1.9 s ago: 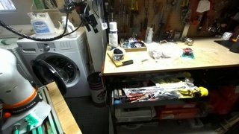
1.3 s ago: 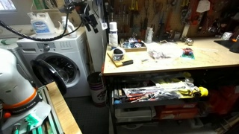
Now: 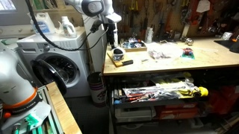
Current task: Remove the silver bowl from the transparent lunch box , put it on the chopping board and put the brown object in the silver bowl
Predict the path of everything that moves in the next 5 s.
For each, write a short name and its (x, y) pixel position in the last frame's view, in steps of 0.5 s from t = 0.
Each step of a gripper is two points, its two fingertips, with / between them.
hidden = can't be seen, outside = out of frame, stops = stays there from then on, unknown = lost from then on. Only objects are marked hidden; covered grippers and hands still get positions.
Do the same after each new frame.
silver bowl: (118, 52) (118, 52) (118, 52) (118, 52) (119, 52) (120, 50) (120, 45) (116, 42) (111, 42) (111, 47) (112, 49)
gripper: (114, 48)/(114, 42) (115, 51)/(116, 45) (118, 52)/(119, 48) (119, 53)/(120, 48) (120, 50)/(120, 49) (121, 48)/(121, 48) (122, 44)/(122, 43) (117, 39)/(117, 39) (111, 40)/(111, 39) (108, 46)/(108, 45) (110, 50)/(110, 50)

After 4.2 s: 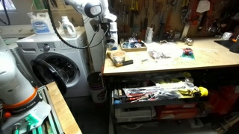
silver bowl: (110, 43) (112, 49) (113, 50) stops
gripper: (109, 42)/(109, 42) (109, 48)/(109, 48) (110, 51)/(110, 51) (115, 47)/(112, 45) (115, 39)/(112, 36) (114, 39)/(112, 36) (112, 43)/(113, 40) (109, 51)/(114, 47) (109, 55)/(114, 52) (110, 56)/(114, 53) (111, 56)/(114, 54)

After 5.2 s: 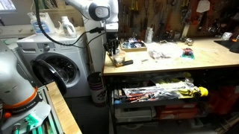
small brown object: (115, 56) (115, 56) (115, 56) (115, 56) (116, 55) (117, 50) (115, 40) (112, 40) (112, 44) (113, 46) (114, 49)
gripper: (111, 56)/(114, 55) (111, 57)/(114, 55) (113, 56)/(115, 55) (114, 56)/(115, 55) (114, 56)/(115, 56) (116, 53)/(117, 52) (116, 40)/(117, 40) (112, 39)/(112, 39) (114, 45)/(114, 45) stops

